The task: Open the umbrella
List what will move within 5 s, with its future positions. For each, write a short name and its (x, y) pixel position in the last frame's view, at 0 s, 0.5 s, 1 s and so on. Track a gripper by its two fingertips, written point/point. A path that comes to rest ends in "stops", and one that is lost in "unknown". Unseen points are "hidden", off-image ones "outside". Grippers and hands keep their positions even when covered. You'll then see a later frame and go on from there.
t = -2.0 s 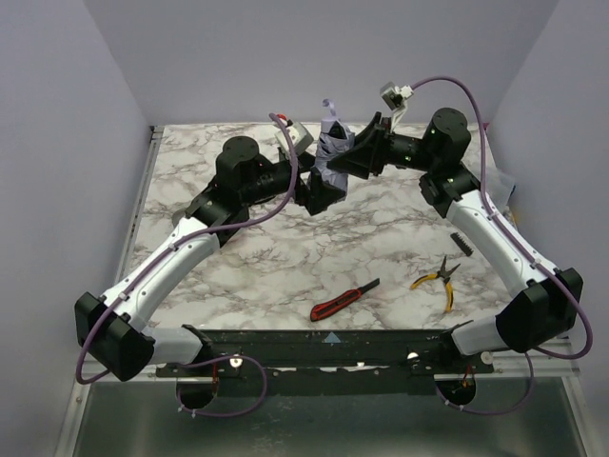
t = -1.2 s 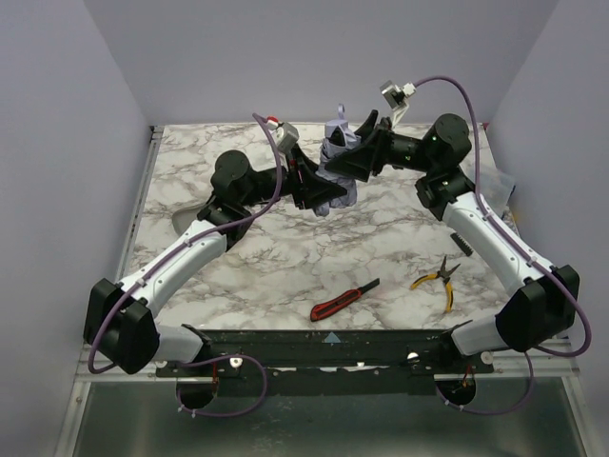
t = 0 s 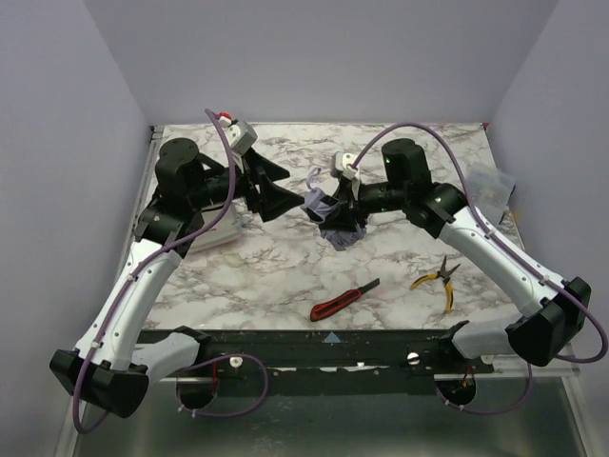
lavender folding umbrella with black lining: (332, 219) (330, 222) (325, 221) (321, 220) (325, 227) (327, 236) (328, 245) (329, 244) (326, 239) (328, 237) (352, 247)
robot's left gripper: (290, 174)/(305, 198) (305, 186)/(309, 192) (297, 181)/(297, 181) (287, 173)/(287, 174) (276, 156)/(276, 156) (248, 134)/(271, 163) (275, 190)/(271, 228) (283, 196)/(273, 211) (263, 188)/(257, 199) (209, 158)/(202, 173) (196, 133)/(191, 166)
robot's right gripper: (319, 222)/(320, 212) (313, 227)/(314, 215) (311, 227)/(311, 216) (306, 221)/(307, 209) (317, 243)/(318, 233) (322, 249)/(324, 239) (321, 256)/(322, 248) (322, 256)/(323, 248) (320, 246)/(321, 237) (341, 264)/(342, 256) (360, 267)/(362, 260)

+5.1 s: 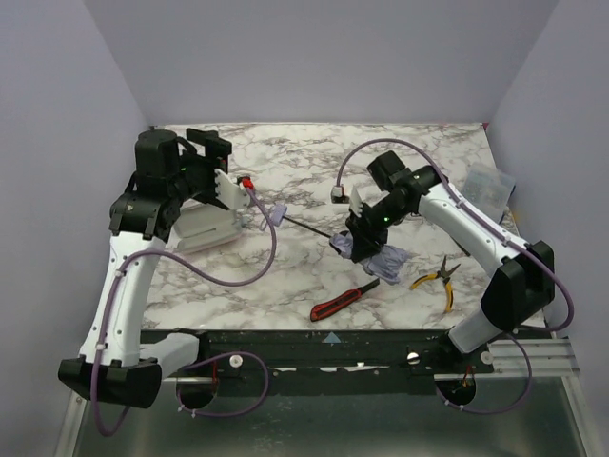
lavender folding umbrella with black lining: (357, 249) (338, 236) (339, 239) (326, 187) (321, 129) (328, 125) (332, 127) (335, 132) (344, 131) (354, 125) (367, 118)
robot's left gripper: (218, 134)/(218, 172) (305, 212)/(293, 248) (306, 225)/(306, 226) (294, 197)/(295, 199) (316, 168)/(317, 169) (330, 173)/(331, 174) (324, 164)/(331, 178) (306, 175)/(320, 197) (300, 193)/(308, 205) (282, 222)/(291, 233) (284, 224)/(290, 233)
robot's right gripper: (353, 259)/(354, 252) (332, 247)/(332, 242) (332, 250)/(331, 242) (413, 116)/(419, 125) (355, 136)/(359, 132) (327, 122)/(330, 111) (318, 119)/(320, 113) (321, 120)/(326, 118) (331, 117)/(340, 117) (359, 92)/(368, 94) (377, 79)/(385, 83)

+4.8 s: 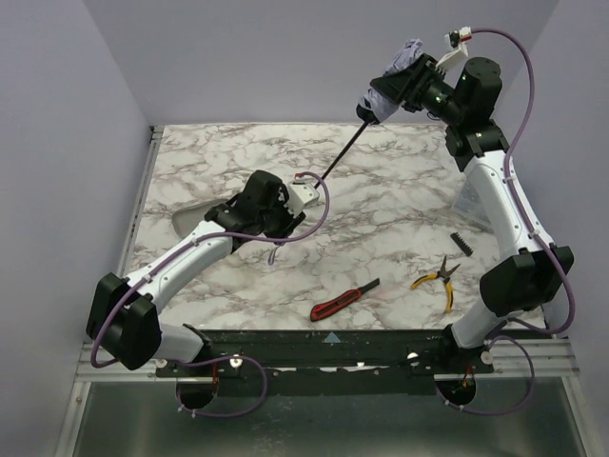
lavender folding umbrella with black lining: (367, 116) (367, 120) (345, 148) (337, 148) (326, 145) (322, 124) (301, 163) (294, 180) (298, 182) (303, 186) (298, 178)
robot's left gripper: (283, 224)/(290, 234) (283, 219)/(295, 235) (308, 150)/(330, 179) (342, 157)/(348, 164) (321, 153)/(323, 155) (299, 138)/(300, 140) (289, 160)/(289, 162) (298, 171)/(297, 172) (299, 171)/(298, 173) (301, 169)/(301, 171) (299, 164)/(299, 166)
robot's right gripper: (375, 79)/(384, 83) (375, 85)/(381, 89) (354, 113)/(358, 113) (347, 118)/(350, 116) (383, 100)/(387, 95) (421, 80)/(431, 70) (381, 124)/(385, 116) (334, 189)/(335, 177) (327, 192)/(327, 189) (328, 196)/(328, 195) (327, 230)/(327, 230)

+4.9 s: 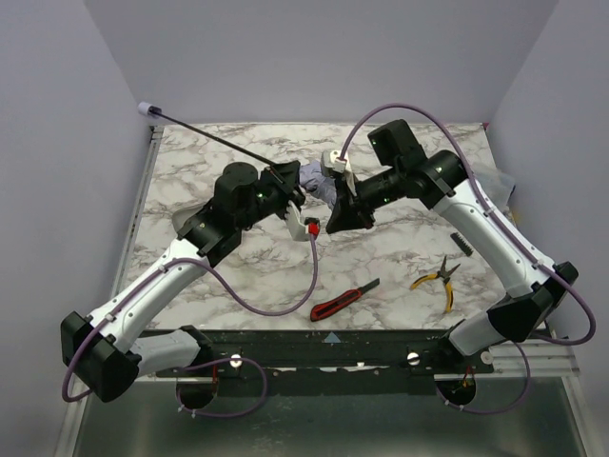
lavender folding umbrella with black lining: (298, 178) (299, 177) (299, 177) (298, 178) (299, 178) (300, 171) (300, 175) (300, 181) (300, 188) (301, 193) (302, 195)
robot's left gripper: (300, 165)/(299, 167) (300, 164)/(299, 167) (299, 163)/(298, 166) (298, 165)/(297, 167) (299, 168)/(298, 170) (298, 160)/(298, 163) (295, 159)/(295, 162) (299, 156)/(298, 159) (298, 171)/(296, 189) (325, 197)/(323, 212) (332, 208)/(330, 215)
robot's right gripper: (327, 229)/(326, 228) (331, 205)/(334, 183) (327, 184)/(334, 165) (324, 189)/(327, 177) (324, 194)/(324, 193) (329, 223)/(329, 222) (334, 218)/(340, 177) (326, 215)/(337, 182) (337, 214)/(340, 204) (336, 220)/(339, 209) (337, 223)/(339, 212)

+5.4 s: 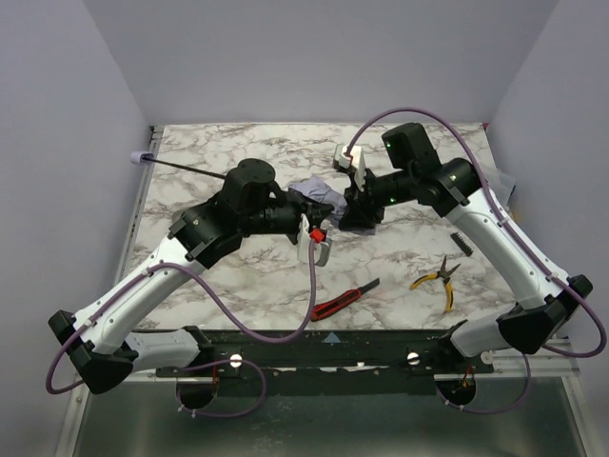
lavender folding umbrella with black lining: (303, 196) (305, 175) (314, 145) (313, 130) (301, 137) (286, 152) (290, 175) (306, 195) (328, 203) (340, 208) (342, 189)
robot's left gripper: (333, 208)/(332, 209) (324, 230)/(324, 230) (288, 175)/(301, 207) (282, 127)/(297, 129) (296, 113)/(300, 113) (294, 104)/(295, 105) (330, 160)/(332, 163) (314, 119)/(315, 122) (336, 146)/(337, 149) (348, 145)/(350, 148) (345, 133)/(346, 136)
robot's right gripper: (338, 223)/(340, 213) (339, 204)/(342, 197) (343, 184)/(348, 177) (336, 180)/(339, 172) (330, 186)/(332, 178) (350, 200)/(363, 185) (365, 186)/(384, 176) (377, 180)/(394, 171) (369, 177)/(376, 168) (347, 203)/(358, 183) (355, 205)/(369, 185)

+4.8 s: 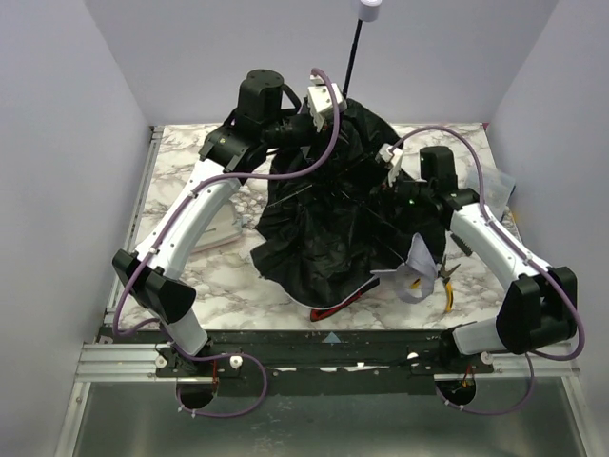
lavender folding umbrella with black lining: (348, 204) (333, 168) (319, 169) (324, 183) (328, 197) (321, 184) (340, 212) (351, 222) (355, 222) (351, 207) (344, 189)
robot's left gripper: (346, 138)/(347, 140) (340, 132)/(340, 136) (344, 165)/(343, 168) (349, 164)/(348, 166) (290, 50)/(293, 52) (302, 108)/(305, 109) (349, 153)/(351, 156) (358, 163)/(359, 166) (361, 169)/(362, 172) (362, 174)/(363, 177) (355, 162)/(355, 165)
robot's right gripper: (356, 216)/(369, 196) (360, 168)/(377, 153) (355, 154)/(364, 152) (343, 164)/(351, 162) (394, 114)/(407, 109) (391, 129)/(405, 123) (376, 154)/(381, 151) (351, 182)/(355, 180) (349, 176)/(352, 172) (328, 189)/(331, 186) (336, 144)/(345, 133)

